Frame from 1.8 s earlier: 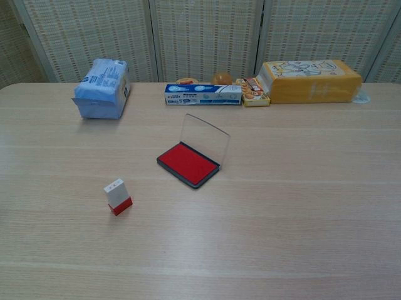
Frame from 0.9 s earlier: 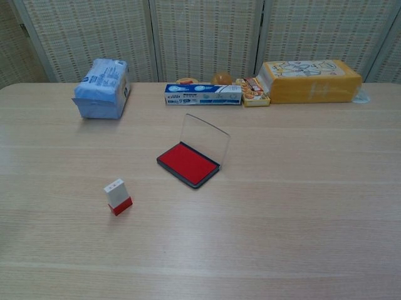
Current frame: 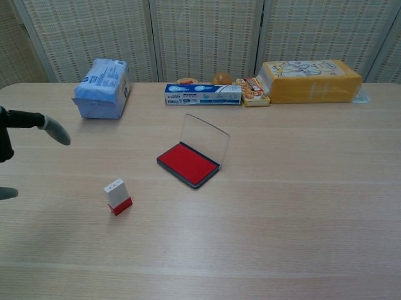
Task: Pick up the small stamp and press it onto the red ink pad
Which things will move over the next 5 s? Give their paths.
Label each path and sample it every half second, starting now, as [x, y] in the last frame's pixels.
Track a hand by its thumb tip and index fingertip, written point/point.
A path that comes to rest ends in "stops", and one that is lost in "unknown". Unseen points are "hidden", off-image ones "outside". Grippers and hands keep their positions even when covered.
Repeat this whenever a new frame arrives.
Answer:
small white and red stamp: [118, 197] [118, 197] [118, 197] [118, 197] [118, 197] [118, 197] [118, 197] [118, 197] [113, 204] [107, 198] [115, 174]
silver and black robot hand: [17, 193]/[68, 143] [80, 188]/[130, 144] [92, 197]/[139, 160] [99, 202]/[141, 172] [101, 204]/[137, 179] [103, 205]/[134, 184] [101, 204]/[128, 186] [101, 203]/[126, 186] [103, 206]/[121, 191] [96, 201]/[114, 185] [104, 177]/[122, 161]

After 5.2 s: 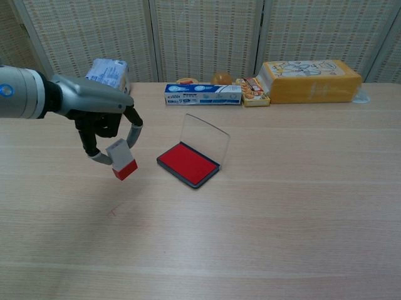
small white and red stamp: [122, 159] [164, 146] [187, 141] [195, 146] [195, 152] [191, 153] [186, 155] [189, 159] [187, 159] [187, 156] [163, 145]
silver and black robot hand: [112, 162]/[128, 146] [155, 148]/[170, 133] [179, 142]/[194, 129] [188, 147]/[202, 134] [188, 153]/[201, 141] [184, 153]/[197, 141] [180, 157]/[192, 144] [182, 161]/[195, 148] [180, 162]/[193, 149] [179, 158]/[194, 145] [155, 149]/[169, 134]

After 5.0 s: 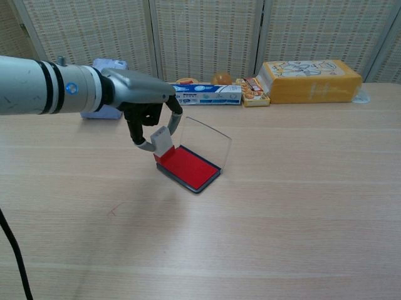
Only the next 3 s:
small white and red stamp: [163, 145] [143, 169] [143, 174] [141, 179] stops
silver and black robot hand: [155, 149]/[169, 134] [136, 174]/[150, 157] [136, 179]/[149, 163] [133, 183]/[145, 167] [139, 178]/[156, 146] [133, 164]/[155, 119] outside

